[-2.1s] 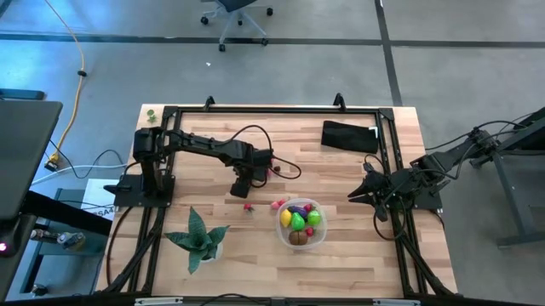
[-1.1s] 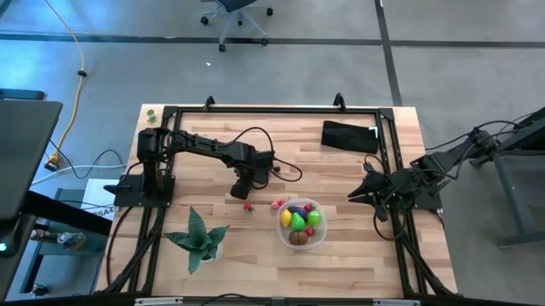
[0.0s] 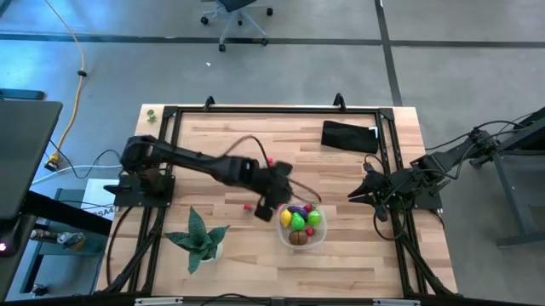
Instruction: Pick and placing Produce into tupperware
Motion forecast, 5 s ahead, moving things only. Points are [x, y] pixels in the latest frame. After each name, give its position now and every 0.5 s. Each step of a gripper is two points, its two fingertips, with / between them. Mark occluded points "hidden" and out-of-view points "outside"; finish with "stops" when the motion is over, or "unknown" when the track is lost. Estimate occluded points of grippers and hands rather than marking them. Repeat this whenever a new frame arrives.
robot's left gripper: [292, 195]/[288, 203] [295, 211]/[290, 219] [286, 206]/[282, 213] [266, 169]/[263, 177] [257, 168]/[255, 175] [259, 172]/[257, 179] [261, 171]/[260, 178] [261, 172]/[260, 176] [260, 172]/[259, 176] [278, 182]/[276, 185] [292, 214]/[290, 218]

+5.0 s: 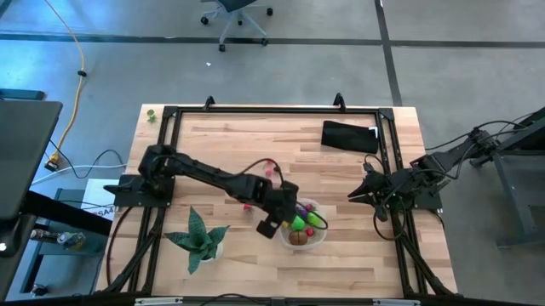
robot's left gripper: [292, 214]/[290, 218] [292, 213]/[288, 222] [280, 163]/[277, 173] [275, 152]/[274, 161] [273, 153]/[272, 161] [272, 157]/[271, 165] [268, 157]/[268, 166] [267, 158]/[267, 166] [267, 158]/[266, 166] [267, 159]/[267, 165] [287, 166]/[287, 167]

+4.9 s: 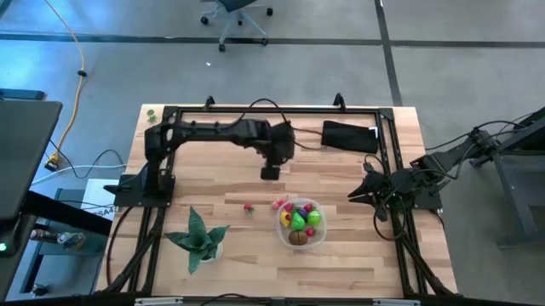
robot's left gripper: [283, 161]/[283, 163] [282, 171]/[281, 174] [274, 151]/[274, 161] [268, 153]/[269, 162] [270, 157]/[269, 166] [278, 164]/[275, 172] [279, 165]/[277, 174] [279, 165]/[277, 174] [279, 166]/[277, 171] [282, 168]/[280, 172] [299, 184]/[296, 189]

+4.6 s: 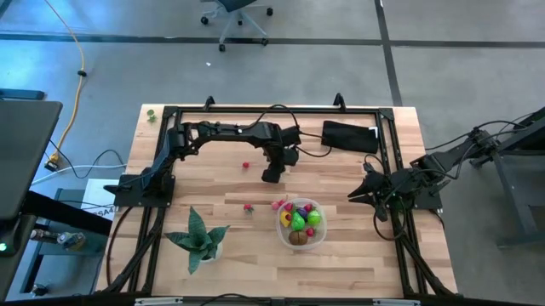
dark red berry: [289, 217] hidden hidden hidden [288, 226] stops
robot's left gripper: [284, 168]/[282, 173] [300, 190]/[297, 195] [300, 213]/[297, 218] [300, 209]/[297, 215] [293, 195]/[287, 207] [270, 157]/[269, 166] [250, 155]/[250, 163] [249, 154]/[249, 164] [250, 151]/[249, 162] [249, 154]/[248, 164] [248, 156]/[247, 162]

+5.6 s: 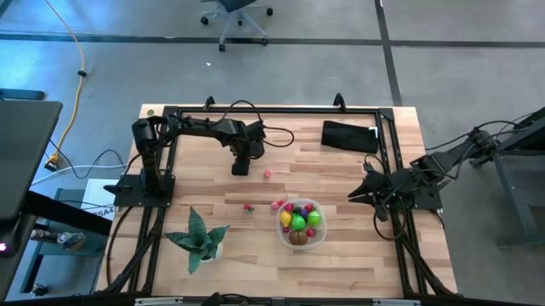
robot's left gripper: [248, 156]/[248, 162] [268, 158]/[267, 164] [298, 201]/[294, 208] [297, 209]/[295, 214] [275, 172]/[273, 178] [267, 170]/[265, 176] [267, 167]/[265, 175] [270, 166]/[267, 177] [269, 171]/[267, 179] [269, 174]/[268, 177] [275, 175]/[273, 179]

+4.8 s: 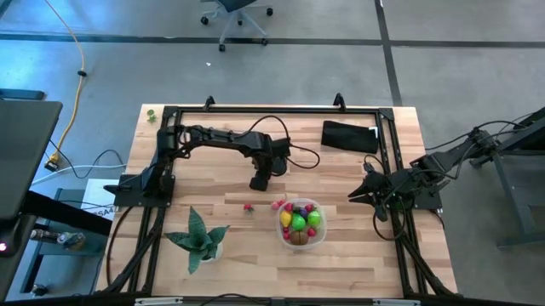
robot's left gripper: [270, 174]/[269, 178] [290, 189]/[288, 193] [294, 215]/[292, 220] [295, 210]/[290, 220] [274, 195]/[268, 205] [271, 195]/[268, 202] [276, 196]/[271, 206] [278, 200]/[273, 210] [279, 202]/[274, 212] stops

